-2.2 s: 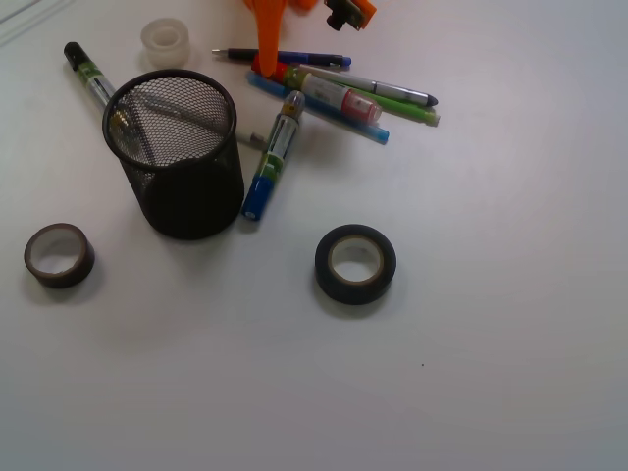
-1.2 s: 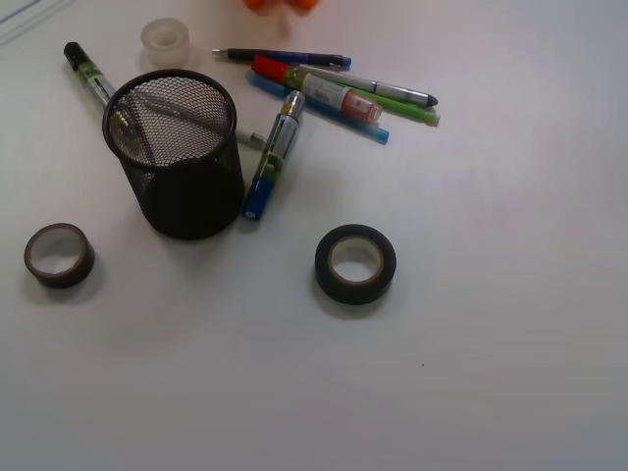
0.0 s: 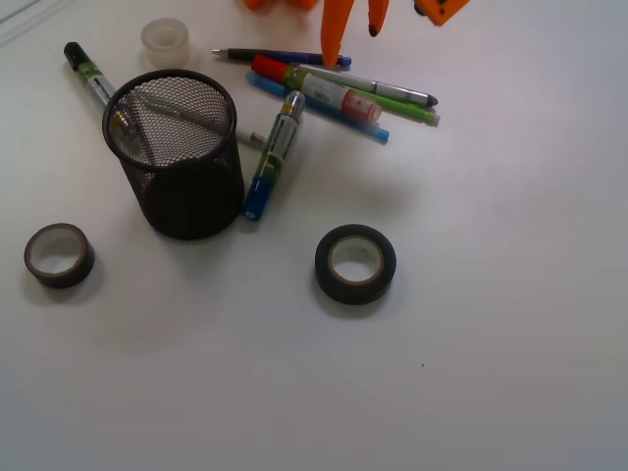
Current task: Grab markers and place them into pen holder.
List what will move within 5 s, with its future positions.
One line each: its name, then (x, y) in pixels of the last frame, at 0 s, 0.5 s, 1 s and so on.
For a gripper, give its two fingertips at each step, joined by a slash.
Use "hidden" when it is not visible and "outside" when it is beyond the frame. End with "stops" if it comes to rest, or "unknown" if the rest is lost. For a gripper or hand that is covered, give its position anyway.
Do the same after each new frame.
red-capped marker: (317, 88) (317, 88) (317, 88) (317, 88) (317, 88) (317, 88) (317, 88) (321, 78) (323, 64) (272, 29) (201, 24)
dark blue ballpoint pen: (283, 57) (283, 57) (283, 57) (283, 57) (283, 57) (283, 57) (283, 57) (300, 28) (307, 12) stops
orange gripper: (329, 67)/(374, 35) (339, 93)/(373, 65) (345, 114)/(376, 81) (338, 118)/(370, 84) (341, 118)/(369, 88) (343, 125)/(369, 96) (347, 125)/(372, 97) (356, 120)/(373, 98) (366, 107)/(380, 86) outside outside

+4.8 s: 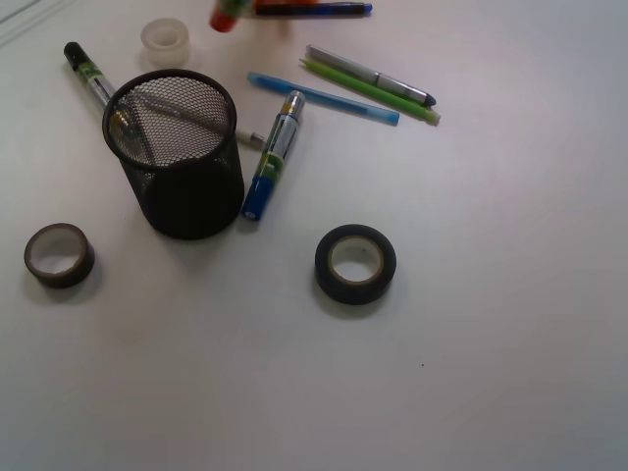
red-capped marker: (233, 5) (153, 52) (146, 106) (178, 145) (187, 134) stops
blue-capped marker: (274, 156) (274, 156) (274, 156) (281, 156) (282, 156) (283, 156) (283, 156) (283, 156) (315, 149) (346, 141) (355, 55)
orange gripper: outside (162, 60)/(117, 50) (151, 124)/(108, 118) (173, 119)/(56, 83) (219, 49)/(246, 38) (244, 46)/(323, 42) (254, 88)/(324, 80) (265, 130)/(325, 118) (291, 138)/(328, 131) (317, 147)/(331, 143) (323, 107)/(342, 105)

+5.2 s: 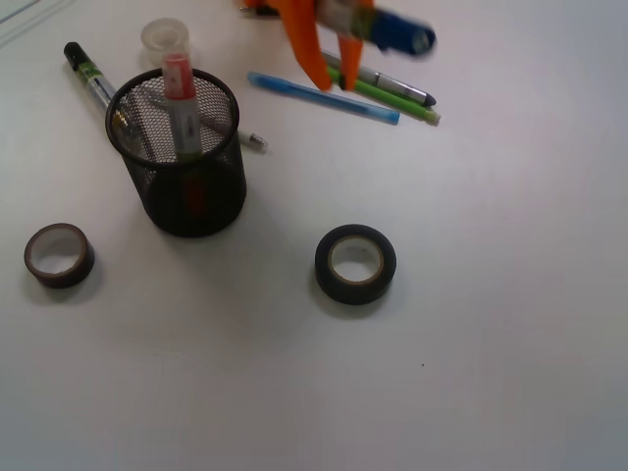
red-capped marker: (186, 132) (186, 132) (177, 132) (168, 133) (166, 134) (175, 134) (182, 134) stops
blue-capped marker: (358, 21) hidden hidden hidden (173, 156) stops
black-capped marker: (102, 93) (102, 93) (102, 93) (102, 93) (102, 93) (102, 93) (102, 93) (102, 93) (102, 93) (76, 74) (44, 51)
orange gripper: (325, 90)/(346, 89) (184, 44)/(163, 44) (179, 60)/(137, 58) (174, 77)/(111, 71) (141, 74)/(93, 70) (66, 44)/(86, 46) (13, 29)/(85, 31) (40, 57)/(100, 46) (65, 81)/(113, 66) (52, 68)/(94, 56) (29, 45)/(66, 37)

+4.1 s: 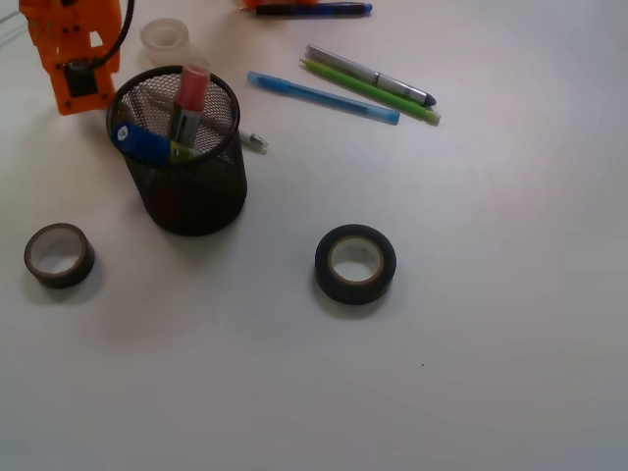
red-capped marker: (182, 134) (182, 134) (182, 134) (182, 134) (182, 134) (182, 134) (182, 134) (177, 133) (171, 132) stops
black-capped marker: (102, 93) (70, 70) (38, 46) (6, 23) (55, 31) (105, 40) (154, 48) (160, 88) (166, 127) (171, 159) (171, 159)
orange gripper: (71, 86)/(116, 72) (48, 63)/(88, 52) (25, 41)/(60, 33) (2, 18)/(32, 14) (62, 39)/(69, 35) (122, 60)/(105, 56) (182, 81)/(141, 77) (230, 52)/(209, 60) (278, 23)/(277, 43) (311, 7)/(325, 34) (285, 43)/(294, 55)

